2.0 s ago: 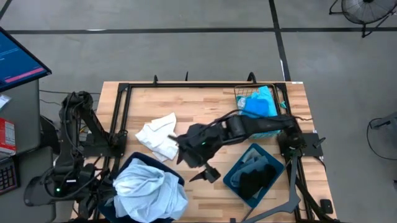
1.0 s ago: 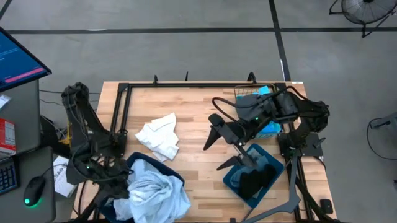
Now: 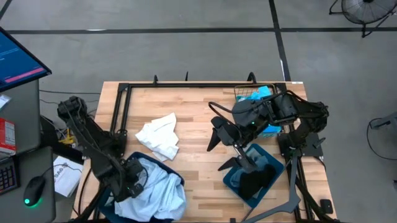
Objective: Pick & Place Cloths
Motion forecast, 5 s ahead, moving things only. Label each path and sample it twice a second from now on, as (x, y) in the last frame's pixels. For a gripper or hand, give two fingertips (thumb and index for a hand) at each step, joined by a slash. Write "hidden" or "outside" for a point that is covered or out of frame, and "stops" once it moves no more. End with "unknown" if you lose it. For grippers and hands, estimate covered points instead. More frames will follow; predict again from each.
light blue shirt: (148, 191) (148, 191) (148, 191) (148, 191) (148, 191) (148, 191) (141, 191) (139, 189) stops
robot's left gripper: (139, 180)/(139, 180) (136, 179)/(138, 182) (135, 177)/(135, 182) (142, 185)/(142, 186) (164, 182)/(164, 182) (175, 200)/(175, 200) (157, 189)/(157, 189) (156, 183)/(156, 183) (137, 177)/(137, 177) (112, 166)/(112, 166) (131, 176)/(131, 176)
robot's right gripper: (218, 170)/(207, 151) (218, 168)/(209, 150) (220, 173)/(210, 155) (221, 177)/(212, 159) (221, 177)/(213, 159) (225, 179)/(216, 161) (233, 184)/(223, 166) (232, 181)/(222, 163) (230, 178)/(220, 160) (227, 179)/(218, 161) (226, 178)/(217, 160)

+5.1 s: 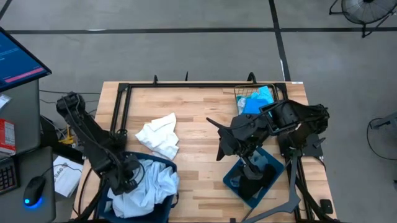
robot's left gripper: (133, 175)/(133, 175) (136, 173)/(136, 173) (144, 177)/(144, 177) (180, 170)/(180, 170) (167, 189)/(167, 189) (157, 193)/(157, 193) (153, 193)/(153, 194) (161, 146)/(161, 149) (164, 121)/(166, 127) (161, 126)/(165, 133) (161, 134)/(164, 141)
robot's right gripper: (226, 178)/(217, 160) (225, 178)/(215, 160) (224, 178)/(215, 160) (224, 178)/(215, 160) (229, 181)/(219, 163) (228, 179)/(218, 161) (219, 162)/(211, 144) (224, 159)/(217, 142) (224, 146)/(218, 129) (231, 127)/(226, 109) (227, 129)/(222, 111)

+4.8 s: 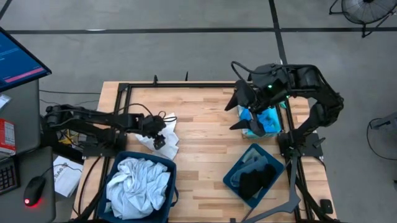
white cloth: (159, 136) (163, 137) (178, 127) (189, 120) (192, 116) (191, 112) (192, 108) (218, 95) (259, 92) (259, 110) (257, 113)
robot's left gripper: (161, 131)/(165, 138) (163, 137)/(165, 142) (180, 131)/(180, 131) (187, 115)/(187, 115) (188, 108)/(188, 108) (189, 103)/(189, 103) (190, 102)/(190, 102) (190, 104)/(191, 108) stops
robot's right gripper: (229, 128)/(225, 110) (226, 128)/(221, 111) (223, 121)/(221, 104) (220, 114)/(219, 97) (197, 117)/(197, 100) (187, 116)/(188, 101) (187, 105)/(187, 104) (209, 94)/(209, 94) (254, 78)/(255, 78) (254, 105)/(254, 104) (252, 116)/(253, 115)

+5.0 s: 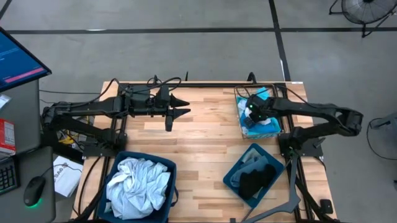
robot's left gripper: (190, 104)/(191, 109) (190, 104)/(191, 109) (189, 104)/(190, 109) (162, 94)/(162, 95) (154, 93)/(154, 93) stops
robot's right gripper: (252, 116)/(253, 115) (250, 119)/(256, 114) (250, 113)/(256, 106) (255, 97)/(258, 93) (258, 114)/(258, 114) (252, 121)/(252, 121) (251, 121)/(251, 121) (253, 114)/(253, 114) (252, 108)/(252, 108) (250, 116)/(250, 116) (250, 113)/(250, 113)

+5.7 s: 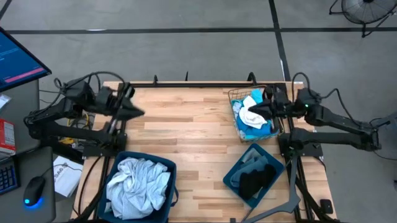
human hand: outside outside outside outside outside outside outside (28, 192)/(43, 188) (20, 188)/(36, 183) (29, 184)/(42, 181) (29, 185)/(40, 182)
robot's left gripper: (147, 110)/(146, 111) (134, 124)/(134, 124) (140, 131)/(139, 131) (154, 132)/(154, 132) stops
robot's right gripper: (246, 107)/(246, 107) (249, 118)/(249, 118) (255, 125)/(255, 125) (253, 127)/(253, 127) stops

